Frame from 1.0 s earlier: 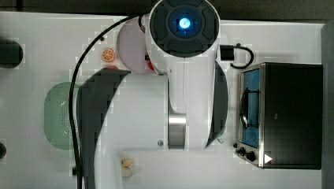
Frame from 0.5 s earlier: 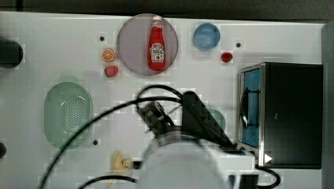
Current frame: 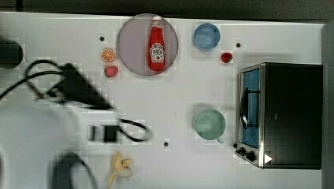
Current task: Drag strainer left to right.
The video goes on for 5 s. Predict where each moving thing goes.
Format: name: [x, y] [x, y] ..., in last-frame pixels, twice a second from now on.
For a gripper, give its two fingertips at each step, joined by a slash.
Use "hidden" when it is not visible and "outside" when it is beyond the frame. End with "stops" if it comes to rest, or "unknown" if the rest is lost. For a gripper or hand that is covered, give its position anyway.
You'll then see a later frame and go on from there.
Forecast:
green oval strainer: [68, 115] [68, 115] [68, 115] [69, 115] [70, 115] [71, 115] [79, 112] [101, 110] [124, 107] [145, 107] [160, 111]
gripper: [108, 122]/[81, 94] [61, 140]/[48, 115] [61, 132]/[56, 106] [75, 122]/[75, 100] [88, 127]/[89, 107] [86, 126]/[85, 104] [96, 121]/[97, 100] [120, 117]/[122, 96] [140, 114]/[141, 93] [161, 115]/[163, 94] [172, 121]/[172, 101]

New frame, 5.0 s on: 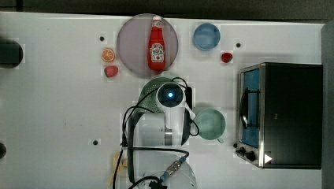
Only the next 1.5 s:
gripper: [172, 122]/[172, 101] [165, 114]/[160, 93] [164, 99]/[150, 77] [205, 70]/[180, 45]

